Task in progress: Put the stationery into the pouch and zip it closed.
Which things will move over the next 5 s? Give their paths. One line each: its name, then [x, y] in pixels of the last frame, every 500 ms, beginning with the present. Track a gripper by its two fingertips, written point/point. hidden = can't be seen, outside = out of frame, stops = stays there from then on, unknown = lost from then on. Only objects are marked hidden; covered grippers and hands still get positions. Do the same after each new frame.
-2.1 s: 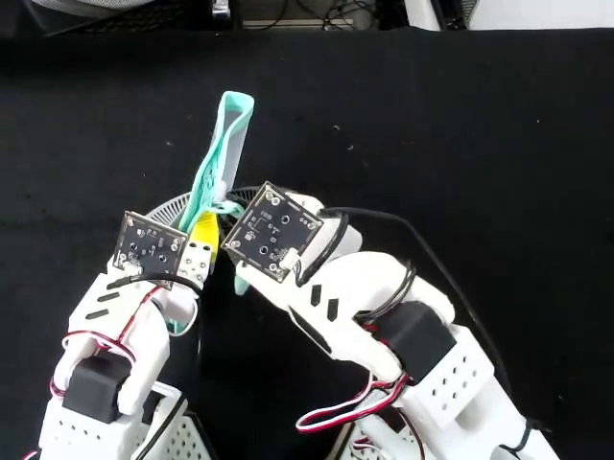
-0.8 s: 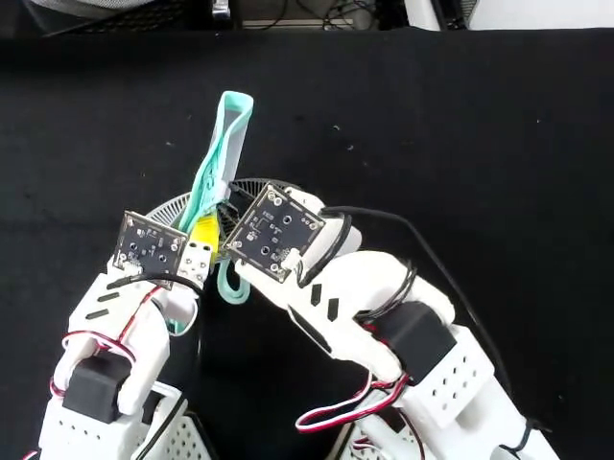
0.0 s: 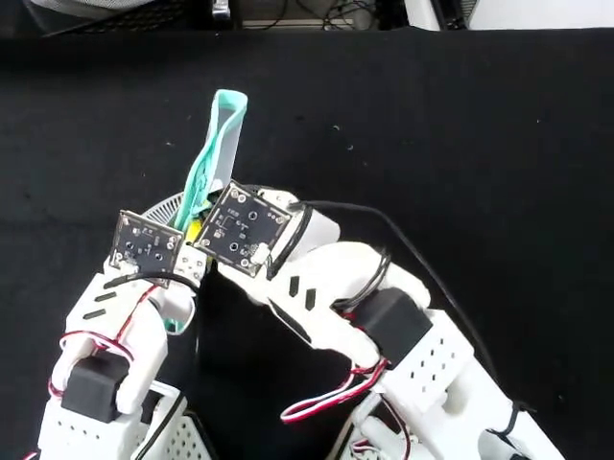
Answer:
left gripper: [193, 190]/[201, 199] [195, 191]/[206, 199] [195, 191]/[206, 199] [195, 191]/[206, 199] [194, 191]/[206, 199] [193, 191]/[204, 198] [195, 194]/[206, 201] [201, 200]/[210, 206] [202, 204]/[211, 210] [194, 202]/[203, 209] [204, 202]/[212, 208]
right gripper: [204, 205]/[210, 195] [223, 172]/[231, 154] [227, 134]/[236, 122] [240, 125]/[247, 112] [236, 157]/[248, 139] [226, 158]/[246, 129] [225, 175]/[249, 142] [231, 203]/[254, 171] [235, 224]/[257, 193] [231, 218]/[254, 190] [232, 217]/[255, 186]

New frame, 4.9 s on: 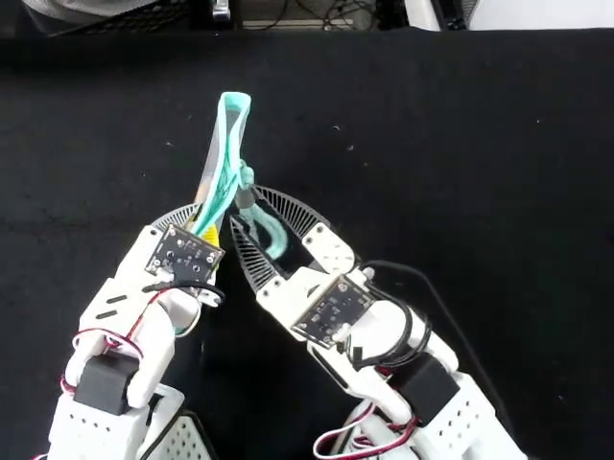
right gripper: [230, 216]/[253, 185] [238, 220]/[260, 191] [239, 209]/[260, 180] [235, 187]/[254, 158] [231, 165]/[248, 135] [232, 146]/[246, 122] [233, 127]/[243, 109] [233, 109]/[241, 96] [235, 95]/[243, 81] [238, 84]/[247, 70] [249, 86]/[256, 76]

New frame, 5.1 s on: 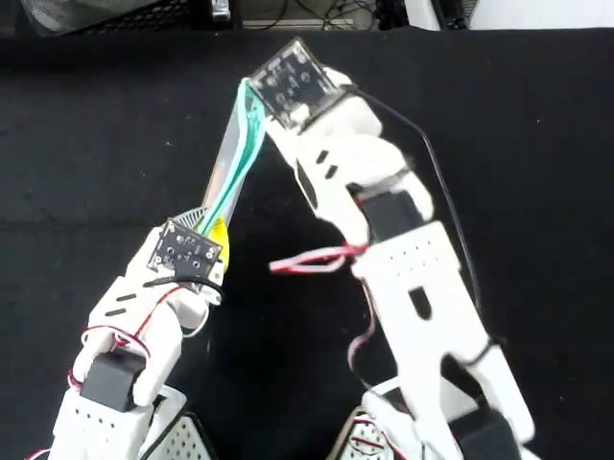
translucent teal zipper pouch: [216, 203] [220, 207] [209, 216] [205, 228] [200, 240] [197, 249] stops
left gripper: [212, 206]/[221, 213] [209, 224]/[221, 234] [205, 229]/[219, 238] [203, 228]/[215, 237] [200, 226]/[211, 236] stops
right gripper: [251, 86]/[258, 78] [263, 114]/[270, 107] [247, 164]/[256, 149] [233, 190]/[246, 166] [219, 217]/[236, 182] [209, 238]/[228, 196] [210, 239]/[225, 198] [212, 238]/[219, 208] [227, 228]/[232, 210] [255, 175]/[261, 165] [238, 192]/[247, 176]

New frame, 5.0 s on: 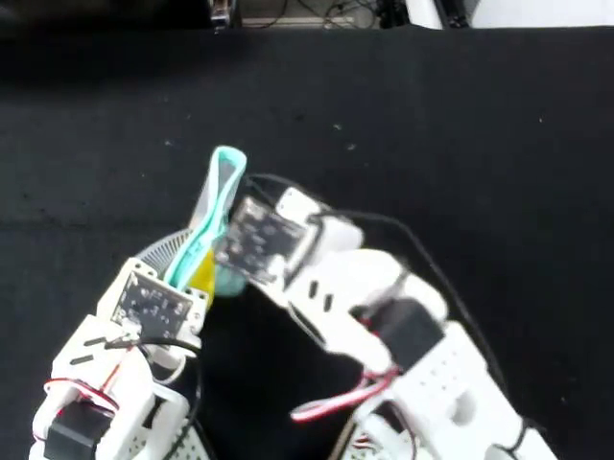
translucent teal zipper pouch: [197, 249] [196, 249] [197, 249] [198, 246] [198, 241] [198, 241] [198, 241] [195, 239] [190, 236] [187, 234] [185, 234]
left gripper: [199, 228]/[210, 240] [196, 228]/[207, 240] [198, 228]/[209, 240] [202, 222]/[214, 236] [204, 218]/[216, 234] [204, 217]/[216, 234] [204, 217]/[216, 233] [199, 214]/[211, 230] [188, 210]/[202, 224] [180, 210]/[195, 222] [175, 210]/[191, 220]
right gripper: [238, 192]/[247, 176] [222, 237]/[234, 201] [250, 272]/[269, 244] [249, 285]/[279, 252] [247, 304]/[276, 247] [239, 273]/[269, 238] [237, 272]/[267, 237] [226, 276]/[253, 239] [214, 276]/[234, 241] [215, 265]/[228, 247] [217, 264]/[234, 238]

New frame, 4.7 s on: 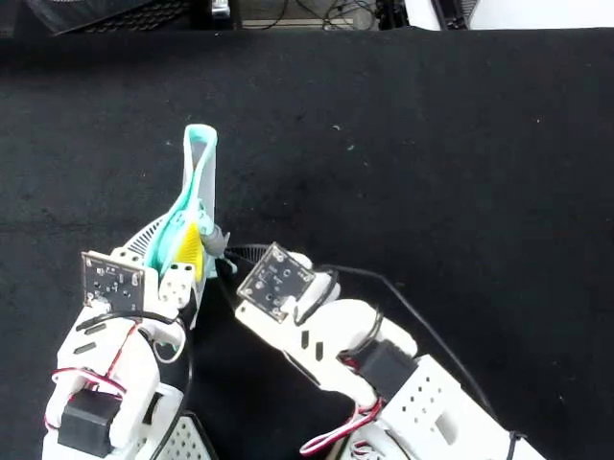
translucent teal zipper pouch: [186, 234] [184, 234] [179, 234] [176, 234] [177, 235] [179, 235] [187, 232] [199, 227] [211, 222] [208, 227] [201, 235]
left gripper: [178, 210]/[193, 221] [174, 210]/[190, 219] [164, 209]/[179, 216] [156, 209]/[170, 214] [155, 209]/[169, 211] [155, 209]/[170, 207] [166, 213]/[180, 212] [183, 220]/[196, 223] [200, 228]/[212, 234] [193, 221]/[207, 227] [181, 211]/[198, 217]
right gripper: [216, 261]/[225, 249] [218, 265]/[240, 230] [213, 256]/[227, 236] [207, 247]/[214, 238] [227, 200]/[235, 191] [256, 99]/[264, 90] [277, 40]/[286, 33] [301, 22]/[310, 18] [325, 4]/[334, 3] [320, 8]/[330, 5] [308, 17]/[319, 11]

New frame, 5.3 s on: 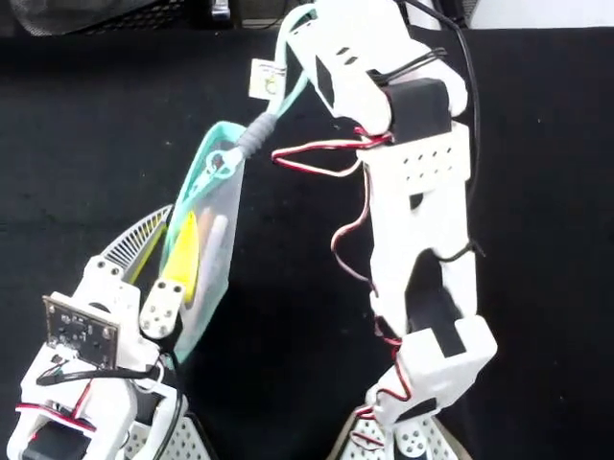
translucent teal zipper pouch: [198, 240] [197, 246] [201, 246] [197, 245] [193, 243] [189, 241] [173, 220] [183, 210] [233, 217] [307, 246] [321, 252]
left gripper: [174, 205]/[192, 211] [169, 218]/[187, 225] [169, 222]/[187, 230] [165, 219]/[182, 227] [161, 216]/[177, 224] [157, 213]/[173, 220] [122, 150]/[137, 154] [155, 129]/[170, 135] [246, 165]/[263, 169] [280, 230]/[312, 215] [217, 240]/[247, 229]
right gripper: [300, 23]/[312, 14] [308, 8]/[319, 0] [341, 0]/[351, 0] [323, 16]/[344, 6] [306, 33]/[336, 11] [289, 49]/[329, 17] [339, 170]/[380, 146] [384, 255]/[415, 239] [375, 258]/[408, 248] [377, 266]/[408, 254] [376, 267]/[407, 255]

